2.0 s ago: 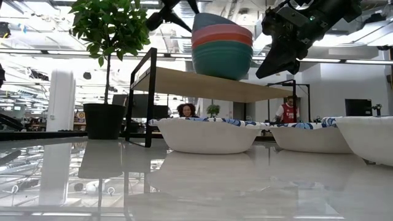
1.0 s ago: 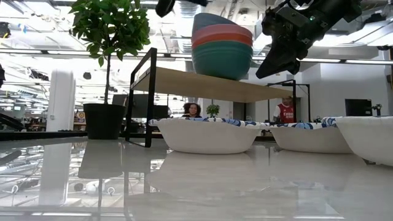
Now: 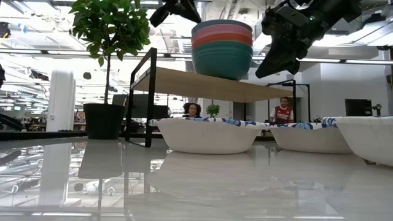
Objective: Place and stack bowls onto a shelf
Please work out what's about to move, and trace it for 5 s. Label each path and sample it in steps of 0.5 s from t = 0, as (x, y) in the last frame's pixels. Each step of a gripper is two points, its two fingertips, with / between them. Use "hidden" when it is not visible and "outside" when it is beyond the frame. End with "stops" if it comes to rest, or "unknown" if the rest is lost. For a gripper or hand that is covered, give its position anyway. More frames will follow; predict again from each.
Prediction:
gray plastic bowl: (222, 41) (222, 41) (214, 43) (212, 44) (212, 44) (212, 44) (223, 46) (241, 49) (242, 49) (242, 49) (246, 54)
pink plastic bowl: (222, 45) (222, 45) (214, 47) (212, 48) (212, 48) (212, 48) (223, 50) (241, 53) (242, 53) (242, 53) (246, 57)
orange plastic bowl: (222, 52) (222, 52) (214, 53) (212, 54) (212, 54) (212, 54) (223, 56) (241, 60) (242, 60) (242, 60) (246, 63)
teal plastic bowl: (222, 60) (222, 60) (215, 61) (212, 62) (212, 62) (212, 62) (223, 64) (241, 67) (242, 67) (242, 67) (246, 70)
robot's left gripper: (201, 22)/(201, 22) (189, 6)/(189, 6) outside outside (168, 9)/(168, 9) (174, 45)/(174, 45) (191, 50)/(191, 50) (204, 47)/(204, 47) (175, 0)/(175, 0) outside outside
robot's right gripper: (255, 84)/(255, 86) (242, 57)/(242, 57) (184, 31)/(184, 31) outside outside outside outside outside (206, 12)/(206, 12) (211, 64)/(211, 64) (220, 75)/(220, 75)

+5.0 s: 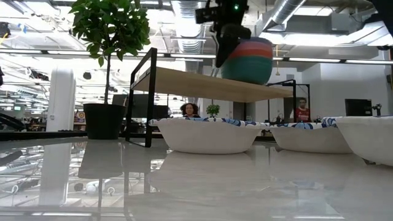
blue-rimmed white paper bowl: (208, 135) (208, 135) (208, 135) (208, 135) (208, 135) (208, 125) (211, 102) (223, 27) (200, 41) (185, 60) (184, 65)
robot's left gripper: outside outside (142, 3)/outside (170, 49)/(157, 40) (199, 100)/(185, 102) (190, 145)/(183, 152) (211, 93)/(211, 93) (226, 6)/(226, 6) (193, 38)/(193, 38) (188, 64)/(188, 64) (189, 60)/(189, 60)
robot's right gripper: (220, 75)/(220, 75) (224, 55)/(224, 55) outside outside outside outside outside outside outside outside outside

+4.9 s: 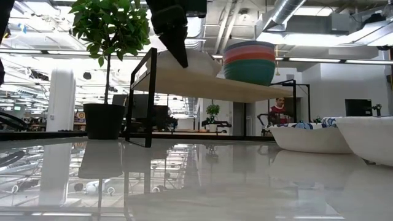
blue-rimmed white paper bowl: hidden hidden hidden hidden hidden hidden hidden hidden (194, 31) (193, 58) (193, 60)
robot's left gripper: (187, 66)/(187, 66) (165, 15)/(166, 4) (91, 39)/(84, 24) (36, 97)/(13, 84) (12, 116)/outside outside (20, 97)/(20, 97) outside (168, 21)/(168, 21) (169, 49)/(169, 49) (168, 58)/(169, 57)

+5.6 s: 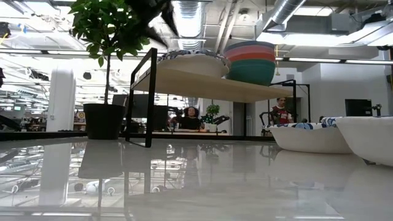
blue-rimmed white paper bowl: (315, 138) (315, 138) (315, 138) (315, 138) (315, 138) (315, 136) (315, 133) (316, 115) (325, 39) (305, 2) hidden
robot's left gripper: (170, 47)/(179, 39) (207, 1)/outside (246, 46)/(248, 44) (266, 65)/(266, 72) (290, 96)/(289, 108) (291, 119)/(289, 133) (285, 132)/(284, 139) (296, 112)/(296, 112) (311, 37)/(311, 37) outside outside
robot's right gripper: outside outside outside outside outside outside outside outside outside/(289, 1) (302, 2)/(302, 4) (300, 4)/(300, 6)

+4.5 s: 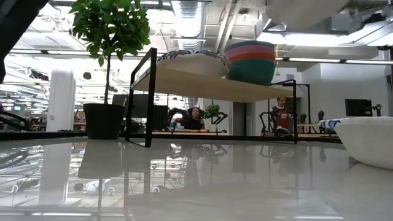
blue-rimmed white paper bowl: (305, 2) hidden (192, 1) (182, 44) (191, 51) (190, 56) (189, 58) stops
robot's left gripper: outside outside outside (176, 39)/(176, 39) (187, 48)/(187, 48) (187, 54)/(187, 55) (188, 48)/(188, 50) (208, 2)/outside outside outside (344, 71)/(387, 40)

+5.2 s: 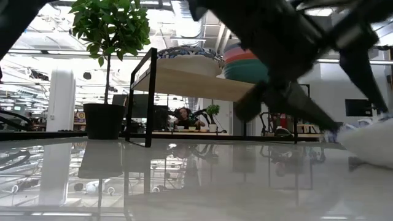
blue-rimmed white paper bowl: (387, 142) (370, 121) (373, 132) (376, 142) (371, 120) (367, 26) hidden hidden (202, 9) (218, 2) hidden
robot's left gripper: (342, 122)/(385, 103) (327, 94)/(362, 74) (295, 111)/(326, 99) (301, 135)/(335, 125) (317, 127)/(318, 126) (303, 10)/(304, 10) outside (173, 10)/(173, 10) (170, 5)/(170, 5) outside outside
robot's right gripper: (297, 1)/(296, 5) outside/(299, 1) outside/(299, 1) outside/(299, 1) outside/(299, 1) outside/(299, 0) outside stops

